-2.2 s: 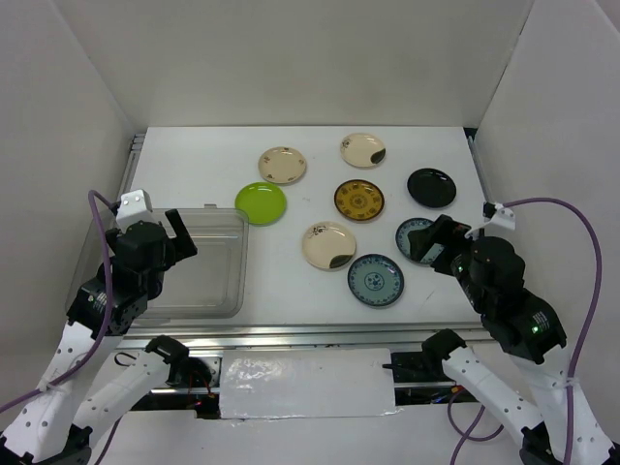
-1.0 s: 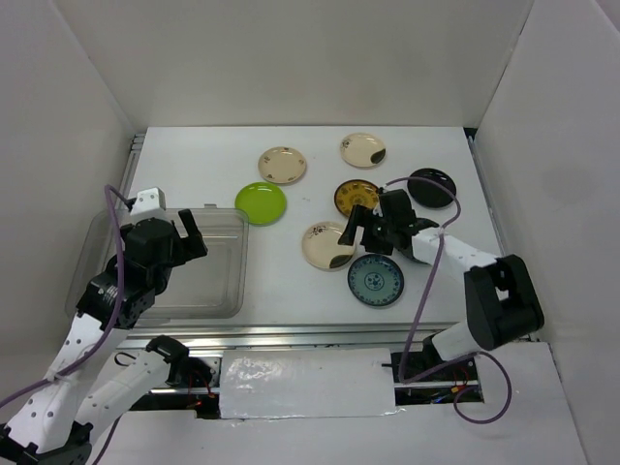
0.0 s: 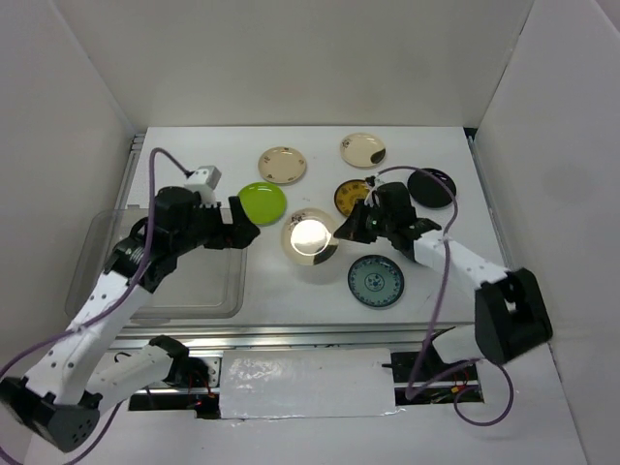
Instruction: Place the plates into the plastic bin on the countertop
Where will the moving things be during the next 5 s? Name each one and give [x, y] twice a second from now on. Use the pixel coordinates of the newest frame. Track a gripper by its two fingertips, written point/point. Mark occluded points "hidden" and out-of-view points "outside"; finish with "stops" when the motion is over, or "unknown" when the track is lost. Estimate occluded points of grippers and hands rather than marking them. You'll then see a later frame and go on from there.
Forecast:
cream plate with dark patch: [310, 236] [298, 238] [265, 233] [186, 235] [196, 264] stops
yellow patterned plate: [359, 201] [359, 201] [359, 201] [359, 201] [359, 201] [359, 201] [359, 201] [362, 201] [327, 185] [231, 186] [176, 243]
robot's left gripper: [229, 228]/[260, 229] [272, 233]/[279, 234] [236, 219]/[238, 219] [166, 258]/[167, 256] [172, 278]/[192, 251] [269, 204]/[299, 196] [323, 202]/[347, 193] [334, 204]/[345, 199] [322, 213]/[322, 213] [179, 213]/[179, 213] [162, 268]/[162, 268]
robot's right gripper: [337, 233]/[337, 233] [325, 238]/[325, 238] [319, 229]/[338, 234] [334, 222]/[354, 228] [347, 220]/[367, 227] [367, 219]/[389, 225] [376, 230]/[396, 232] [375, 237]/[394, 239] [373, 240]/[391, 243] [368, 236]/[386, 241] [365, 237]/[383, 241]

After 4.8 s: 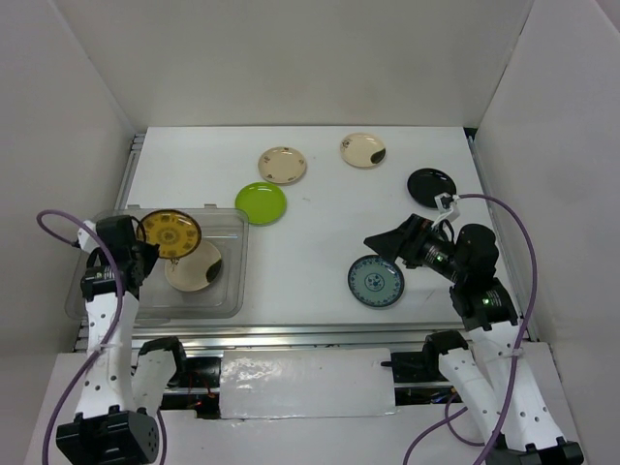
yellow patterned plate: [169, 233] [184, 254] [192, 264] [192, 264] [192, 264] [192, 264] [192, 264] [192, 264] hidden hidden hidden
blue patterned plate: [376, 280] [376, 280] [376, 280] [377, 280] [378, 281] [340, 279] [270, 272] [200, 265] [192, 263] stops
robot's left gripper: [153, 252]/[153, 252] [163, 280]/[173, 261] [205, 232]/[232, 215] [324, 257]/[352, 258] [350, 269]/[360, 270] [295, 238]/[295, 238] [153, 257]/[153, 257] [156, 282]/[172, 255] [233, 242]/[262, 231] [367, 238]/[391, 235] [400, 244]/[414, 239]
robot's right gripper: [366, 237]/[383, 241] [365, 237]/[383, 241] [372, 229]/[392, 232] [378, 231]/[400, 233] [378, 234]/[400, 235] [378, 234]/[400, 235] [369, 232]/[390, 237] [370, 232]/[391, 237] [383, 222]/[405, 232] [409, 223]/[429, 237] [411, 235]/[431, 247]

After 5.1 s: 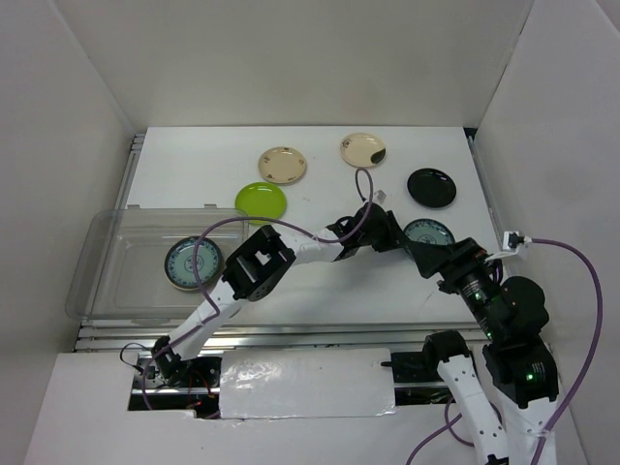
blue patterned plate: [428, 241] [404, 246] [265, 231] [189, 247] [190, 264] stops
green plate: [261, 203] [261, 203] [261, 203] [261, 203] [261, 203] [261, 203] [261, 195] [264, 169] [267, 170] [276, 181] [264, 200]
robot's left gripper: [400, 245]/[409, 242] [390, 245]/[390, 245] [241, 207]/[241, 207] [166, 280]/[166, 280] [168, 293]/[185, 263] [181, 261]/[208, 243] [176, 262]/[206, 247] [179, 247]/[210, 234] [222, 204]/[247, 194] [230, 204]/[254, 194] [233, 203]/[251, 196]
robot's right gripper: [412, 238]/[431, 249] [413, 240]/[434, 250] [400, 237]/[421, 247] [367, 226]/[387, 238] [327, 227]/[346, 236] [280, 209]/[298, 225] [281, 208]/[282, 208] [287, 186]/[287, 186] [294, 170]/[294, 170] [309, 185]/[309, 185] [297, 199]/[297, 199]

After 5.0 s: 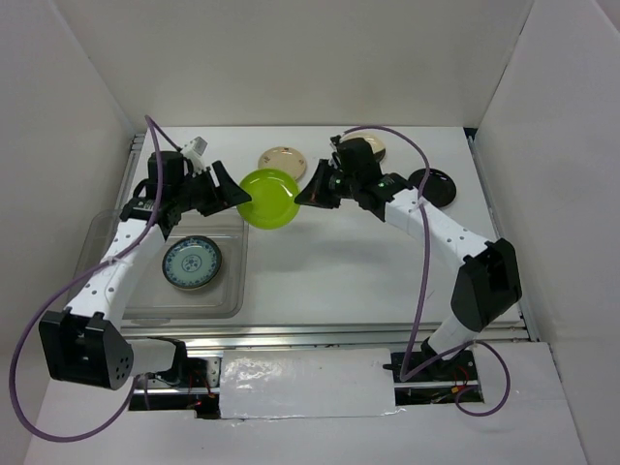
green plate: [268, 199] [211, 214] [188, 255] [190, 262] stops
black plate: [431, 188] [431, 188] [431, 188] [431, 188] [431, 188] [431, 187] [430, 179] [429, 174] [394, 154] [310, 192] [294, 194]
robot's left gripper: [233, 203]/[251, 196] [203, 205]/[204, 205] [163, 269]/[164, 267] [158, 269]/[180, 242] [209, 237]/[238, 228] [213, 222]/[244, 216] [207, 216]/[238, 209] [201, 213]/[232, 205] [251, 181]/[276, 176] [284, 189]/[304, 184] [275, 191]/[276, 190]
robot's right gripper: [297, 199]/[297, 199] [282, 202]/[305, 211] [320, 213]/[340, 223] [359, 204]/[377, 221] [421, 190]/[426, 218] [440, 185]/[439, 206] [437, 184]/[436, 198] [435, 192]/[435, 193] [410, 171]/[411, 171] [334, 200]/[334, 201] [326, 192]/[341, 206]

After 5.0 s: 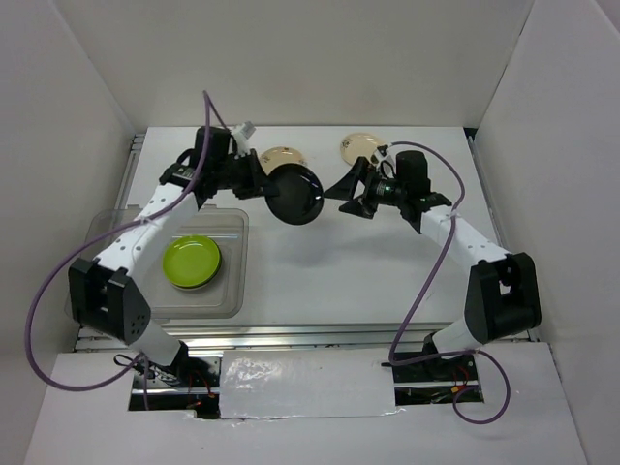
black plate: [294, 194] [168, 226] [184, 262] [190, 261] [190, 261] [190, 261] [190, 261] [190, 261] [190, 261] [190, 261] hidden
cream plate with dark patch: [363, 150] [363, 150] [363, 150] [363, 150] [363, 150] [368, 161] [321, 187] [293, 209] [213, 214] [194, 247] [188, 260]
robot's left gripper: [275, 191]/[275, 190] [155, 238]/[155, 236] [156, 271]/[175, 242] [158, 252]/[184, 231] [166, 241]/[195, 226] [167, 237]/[196, 222] [248, 192]/[271, 185] [262, 197]/[276, 192] [199, 213]/[199, 213] [164, 259]/[165, 259] [143, 266]/[164, 237]
robot's right gripper: [326, 192]/[341, 206] [343, 202]/[359, 217] [343, 205]/[360, 219] [350, 181]/[364, 202] [373, 155]/[378, 172] [379, 164]/[379, 164] [348, 190]/[348, 190] [319, 209]/[319, 209] [332, 207]/[350, 221] [336, 219]/[354, 232] [322, 211]/[340, 227]

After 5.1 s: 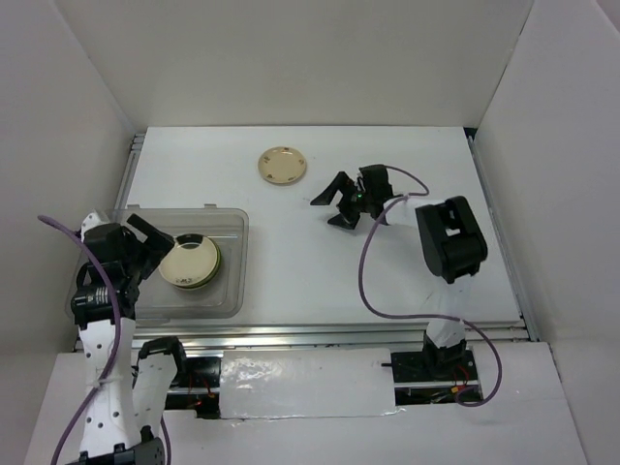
beige floral plate: [282, 166] [282, 166] [281, 162] [282, 160] [281, 166] [276, 186] [255, 213] [199, 230] [188, 261] stops
robot's left gripper: [147, 263]/[170, 236] [154, 252]/[182, 231] [150, 244]/[179, 225] [153, 247]/[183, 229] [158, 242]/[188, 225] [221, 200]/[243, 193] [240, 203]/[244, 202] [169, 241]/[171, 238] [156, 276]/[172, 248] [164, 265]/[192, 244] [95, 267]/[137, 248]
robot's right gripper: [313, 202]/[329, 220] [296, 157]/[306, 175] [301, 168]/[302, 169] [295, 168]/[298, 173] [305, 179]/[305, 179] [302, 194]/[302, 194] [290, 213]/[290, 213] [311, 218]/[333, 227] [337, 235]/[358, 237] [369, 238]/[396, 237] [452, 241]/[489, 245]

